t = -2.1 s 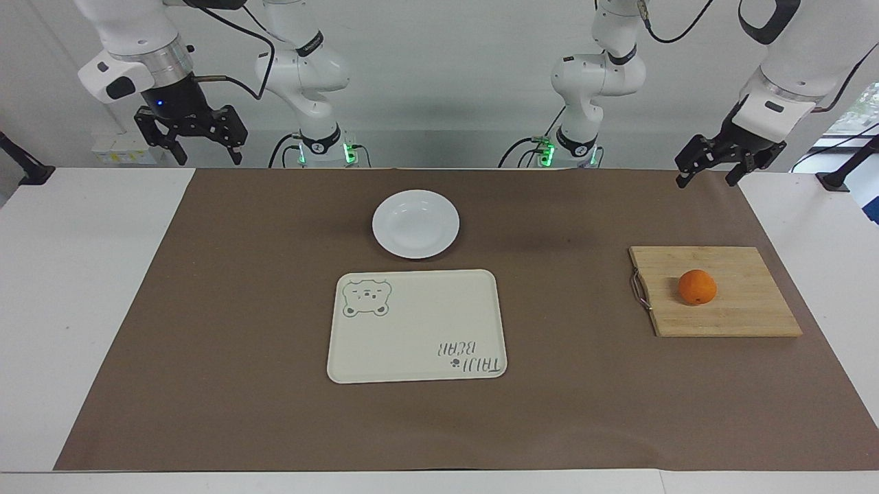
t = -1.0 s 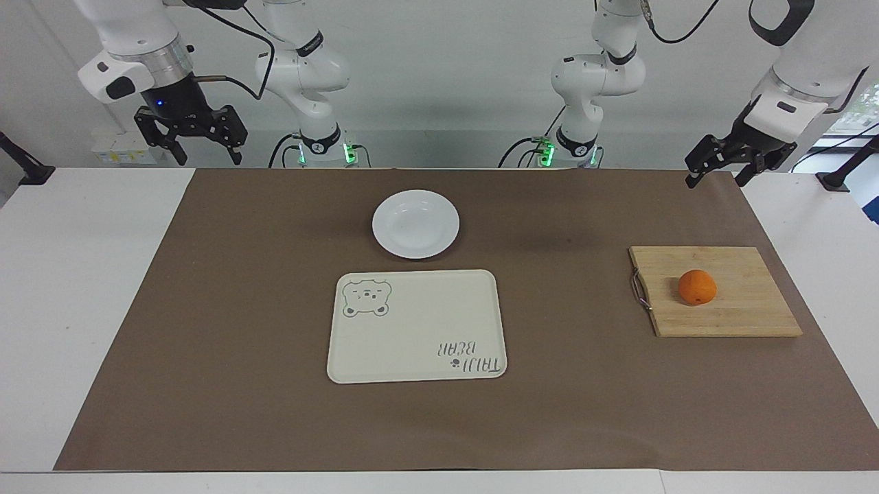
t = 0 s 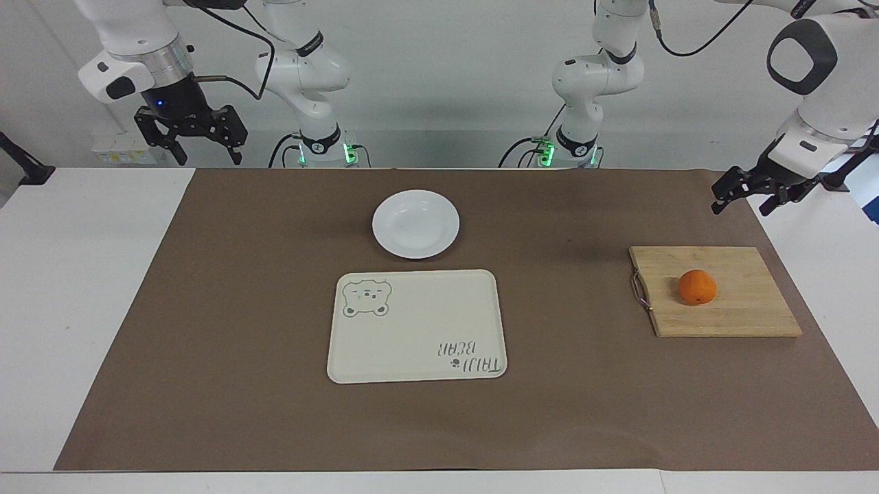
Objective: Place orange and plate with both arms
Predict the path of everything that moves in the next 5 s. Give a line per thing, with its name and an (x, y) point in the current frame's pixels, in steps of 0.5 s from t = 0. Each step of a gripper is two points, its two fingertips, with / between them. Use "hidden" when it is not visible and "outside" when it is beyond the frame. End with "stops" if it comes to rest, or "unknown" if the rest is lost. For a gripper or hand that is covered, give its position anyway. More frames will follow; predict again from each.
orange: (696, 287) (696, 287) (696, 287) (696, 287) (702, 288) (715, 284) (715, 265) (701, 237) (687, 200) (602, 185) (526, 187)
robot's left gripper: (720, 217)/(765, 220) (705, 240)/(748, 247) (693, 267)/(734, 278) (681, 282)/(720, 293) (679, 287)/(709, 295) (699, 283)/(731, 289) (693, 262)/(726, 262) (669, 221)/(703, 222) (655, 191)/(691, 192) (581, 187)/(616, 188) (502, 184)/(535, 186)

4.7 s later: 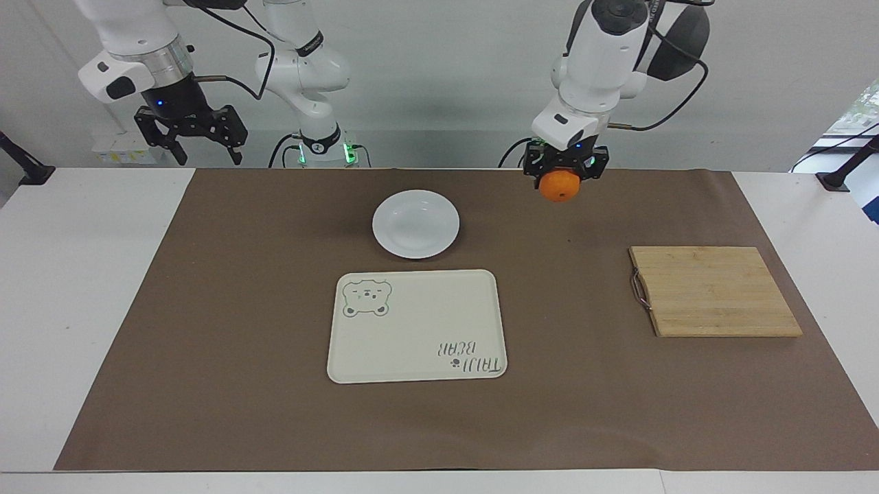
orange: (559, 184) (501, 190) (453, 198) (431, 202) (423, 209) (414, 221) (412, 223) (402, 225) stops
robot's left gripper: (541, 187)/(575, 189) (477, 187)/(509, 189) (434, 205)/(462, 209) (414, 206)/(440, 211) (403, 219)/(428, 224) (396, 223)/(428, 230) (425, 227)/(461, 230) (484, 252)/(524, 251) (562, 254)/(605, 255) (626, 246)/(672, 247) (650, 235)/(696, 235)
robot's right gripper: (186, 160)/(236, 160) (186, 160)/(236, 160) (186, 160)/(236, 160) (186, 160)/(236, 160) (186, 160)/(236, 160) (186, 160)/(237, 160) (186, 160)/(237, 160) (187, 160)/(238, 160) (247, 174)/(290, 166) (310, 194)/(341, 184) (330, 202)/(356, 193)

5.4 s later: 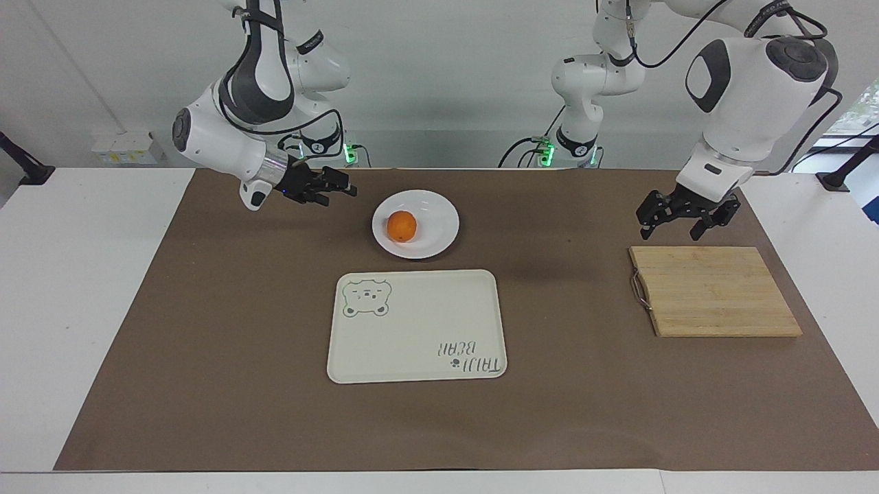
orange: (401, 225) (401, 225) (401, 225) (401, 225) (402, 225) (403, 228) (402, 232) (402, 249) (400, 282) (406, 312) (425, 329)
white plate: (415, 224) (415, 224) (415, 224) (415, 224) (416, 224) (418, 225) (418, 231) (418, 249) (417, 282) (420, 307) (426, 316)
robot's left gripper: (650, 234)/(696, 234) (656, 217)/(704, 218) (662, 210)/(711, 210) stops
robot's right gripper: (342, 206)/(364, 197) (352, 211)/(369, 201) (359, 219)/(375, 208) (366, 221)/(382, 210) (378, 218)/(386, 213) (383, 216)/(384, 215) (381, 217)/(382, 217) (377, 239)/(378, 238) (374, 270)/(375, 269) (381, 297)/(382, 297) (386, 294)/(387, 294)

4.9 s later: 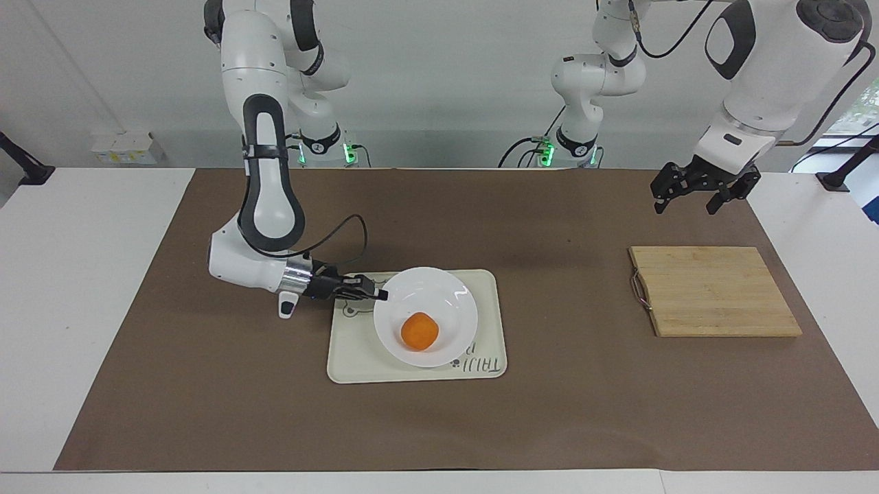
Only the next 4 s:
orange: (419, 331) (441, 324) (404, 321) (411, 326) (409, 324) (401, 319) stops
robot's right gripper: (386, 294)/(387, 294) (380, 295)/(385, 293) (350, 298)/(374, 290) (293, 292)/(332, 287) (232, 249)/(278, 249) (197, 199)/(245, 202) (201, 172)/(248, 176) (206, 163)/(253, 167) (195, 143)/(245, 147)

